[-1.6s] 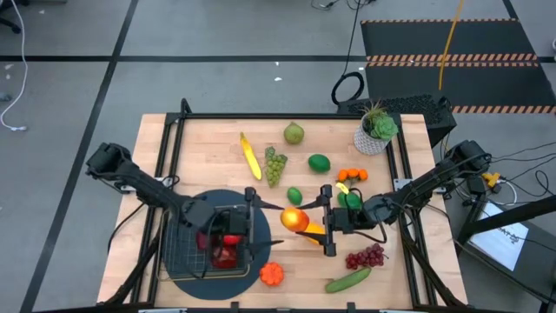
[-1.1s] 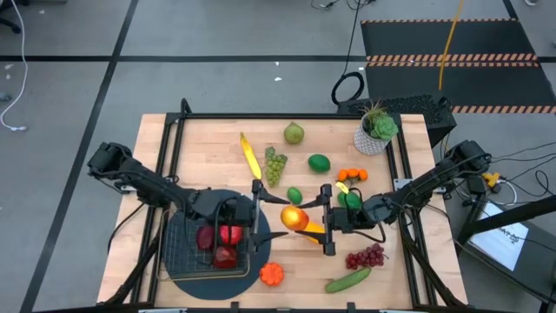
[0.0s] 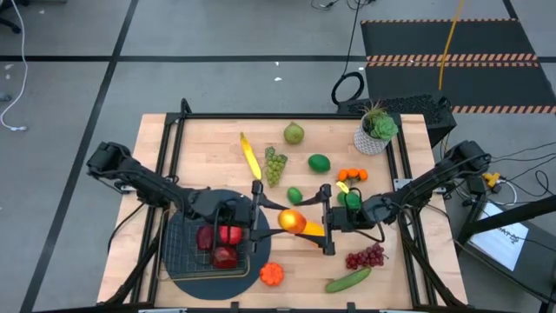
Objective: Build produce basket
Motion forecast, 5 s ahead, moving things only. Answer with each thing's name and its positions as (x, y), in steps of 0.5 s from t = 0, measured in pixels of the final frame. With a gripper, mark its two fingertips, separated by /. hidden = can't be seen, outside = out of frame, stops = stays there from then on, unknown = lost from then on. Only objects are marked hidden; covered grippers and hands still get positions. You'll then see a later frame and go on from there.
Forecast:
red-yellow mango: (292, 221) (269, 226) (244, 232) (219, 241) (206, 252) (200, 258) (196, 259) (194, 256) stops
robot's left gripper: (289, 212)/(287, 232) (275, 216)/(273, 236) (245, 220)/(242, 238) (219, 230)/(217, 246) (208, 241)/(206, 257) (208, 248)/(205, 265) (215, 243)/(211, 264) (233, 224)/(229, 245) (236, 218)/(235, 237) (234, 225)/(233, 244) (235, 237)/(231, 256)
robot's right gripper: (295, 233)/(294, 204) (308, 237)/(305, 206) (314, 237)/(311, 205) (311, 228)/(311, 197) (311, 227)/(311, 196) (311, 227)/(311, 196) (324, 231)/(322, 199) (324, 226)/(325, 196) (312, 226)/(314, 198) (297, 247)/(301, 221) (298, 258)/(303, 232)

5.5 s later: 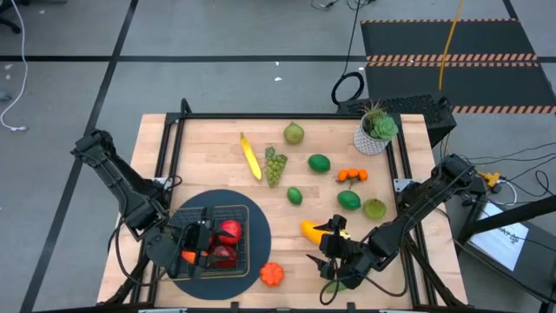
yellow mango: (315, 232) (315, 232) (315, 232) (315, 232) (315, 230) (311, 230) (305, 233) (299, 236) stops
robot's left gripper: (236, 238)/(232, 258) (236, 238)/(232, 257) (236, 238)/(232, 258) (236, 238)/(232, 258) (236, 238)/(232, 258) (236, 238)/(232, 258) (236, 238)/(232, 258) (236, 238)/(232, 258) (238, 237)/(235, 256) (246, 224)/(243, 243) (252, 210)/(252, 229)
robot's right gripper: (307, 254)/(314, 229) (309, 251)/(317, 227) (310, 249)/(318, 226) (316, 247)/(325, 225) (319, 242)/(328, 222) (319, 240)/(326, 222) (317, 244)/(320, 232) (308, 244)/(311, 231) (303, 247)/(302, 230) (303, 243)/(304, 224) (302, 239)/(304, 222)

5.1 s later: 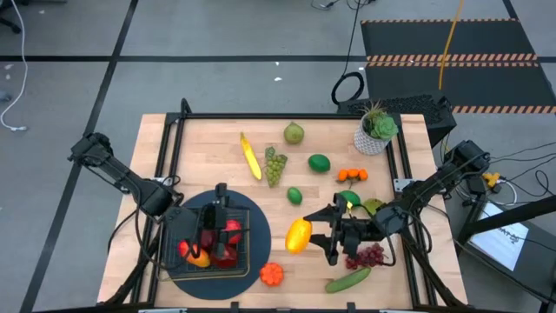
yellow mango: (298, 236) (296, 221) (295, 209) (297, 205) (297, 206) (295, 210) (293, 215) (292, 217) (292, 218) (276, 220) (248, 223)
robot's left gripper: (252, 210)/(252, 229) (254, 210)/(253, 229) (256, 209)/(255, 229) (256, 209)/(256, 229) (258, 209)/(257, 229) (263, 211)/(260, 239) (284, 202)/(286, 236) (292, 206)/(291, 234) (292, 210)/(292, 230) (284, 209)/(283, 229) (251, 215)/(249, 233)
robot's right gripper: (301, 237)/(303, 220) (298, 228)/(300, 210) (299, 221)/(298, 206) (300, 218)/(298, 205) (300, 219)/(299, 205) (297, 223)/(298, 206) (296, 225)/(297, 208) (296, 226)/(296, 208) (296, 227)/(297, 208) (304, 236)/(304, 205) (312, 235)/(311, 204)

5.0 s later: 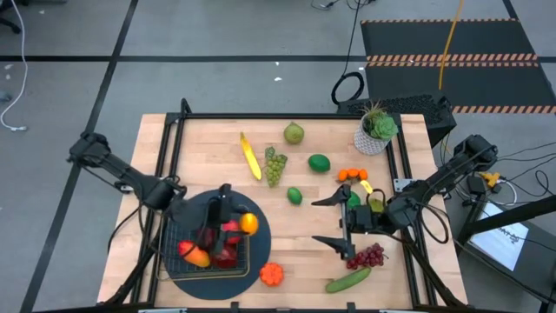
yellow mango: (248, 223) (237, 225) (226, 226) (215, 228) stops
robot's left gripper: (251, 215)/(249, 233) (225, 221)/(224, 237) (213, 220)/(213, 236) (218, 219)/(220, 235) (220, 216)/(223, 231) (216, 218)/(220, 236) (221, 223)/(222, 244) (227, 226)/(226, 244) stops
robot's right gripper: (312, 235)/(311, 204) (307, 224)/(309, 193) (307, 223)/(309, 193) (307, 223)/(308, 193) (307, 224)/(308, 193) (307, 224)/(308, 193) (306, 224)/(308, 195) (305, 226)/(306, 197) (306, 228)/(309, 202) (321, 210)/(330, 191) (340, 200)/(353, 184)

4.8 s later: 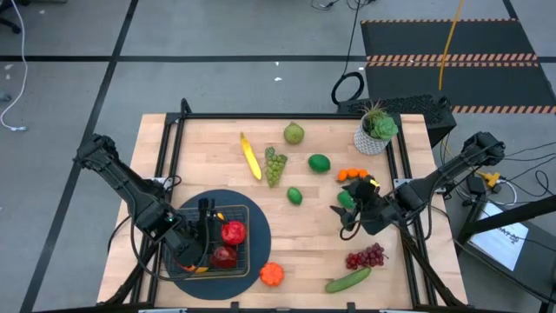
light green pear: hidden hidden (374, 209) (374, 209) (374, 209) (372, 209) (353, 210) (327, 212) (310, 214) (304, 214) (306, 219)
dark green avocado: (349, 200) (349, 200) (349, 200) (349, 200) (349, 200) (348, 200) (333, 203) (316, 200) (310, 195) stops
robot's right gripper: (331, 205)/(343, 188) (357, 198)/(374, 185) (368, 201)/(387, 191) (371, 205)/(389, 195) (375, 202)/(385, 197) (374, 203)/(381, 199) (355, 204)/(361, 199) (327, 212)/(330, 205) (317, 213)/(317, 204) (313, 215)/(314, 206) (315, 220)/(315, 209)

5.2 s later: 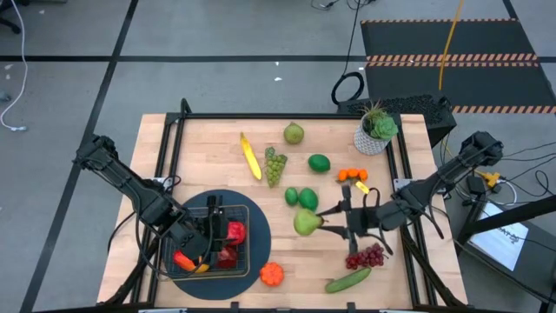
light green pear: (308, 223) (311, 233) (309, 237) (309, 234) (305, 223) (302, 213) (302, 214) (302, 212) (298, 211) (286, 212) (280, 213)
robot's left gripper: (239, 221)/(237, 238) (239, 221)/(237, 238) (240, 222)/(238, 238) (241, 222)/(239, 239) (241, 223)/(239, 239) (241, 223)/(239, 239) (241, 223)/(239, 239) (241, 223)/(239, 239) (251, 227)/(249, 244) (265, 225)/(264, 242) (280, 204)/(283, 229)
robot's right gripper: (318, 227)/(317, 216) (323, 238)/(321, 228) (321, 242)/(319, 233) (321, 241)/(320, 230) (316, 221)/(316, 211) (313, 213)/(314, 205) (313, 213)/(314, 205) (313, 213)/(314, 204) (309, 214)/(310, 204) (293, 214)/(294, 205) (288, 218)/(288, 209)

